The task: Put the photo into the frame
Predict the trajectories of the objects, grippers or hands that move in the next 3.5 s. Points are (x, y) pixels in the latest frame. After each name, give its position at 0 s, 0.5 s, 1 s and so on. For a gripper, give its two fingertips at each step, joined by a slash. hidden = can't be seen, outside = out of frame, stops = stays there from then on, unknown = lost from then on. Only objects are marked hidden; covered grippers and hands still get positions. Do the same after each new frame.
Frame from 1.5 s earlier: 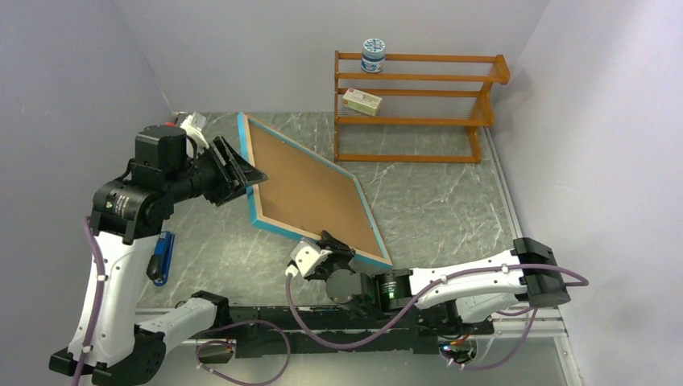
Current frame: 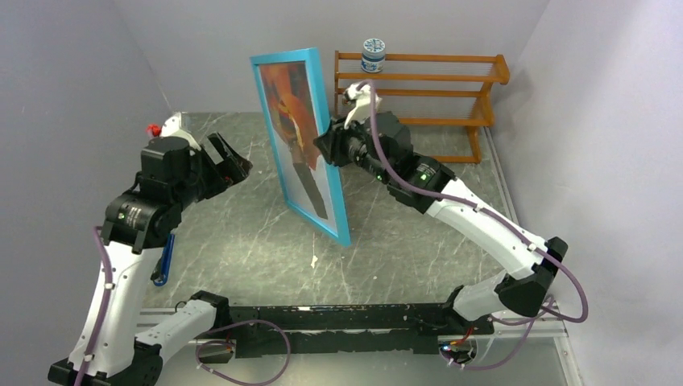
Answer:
blue picture frame with balloon photo: (301, 144) (291, 160) (276, 204) (279, 211) (283, 217) (285, 224) stops
robot's left gripper: (220, 178)/(249, 162) (229, 209)/(256, 192) (224, 209)/(252, 191) (229, 211)/(256, 194) (237, 211)/(264, 194) (237, 211)/(265, 195) (233, 203)/(262, 189) (204, 191)/(238, 181)
robot's right gripper: (315, 141)/(322, 138) (318, 147)/(323, 147) (312, 182)/(317, 183) (316, 193)/(319, 196) (319, 197)/(324, 201) (329, 198)/(342, 207) (349, 183)/(367, 191) (406, 172)/(431, 178)

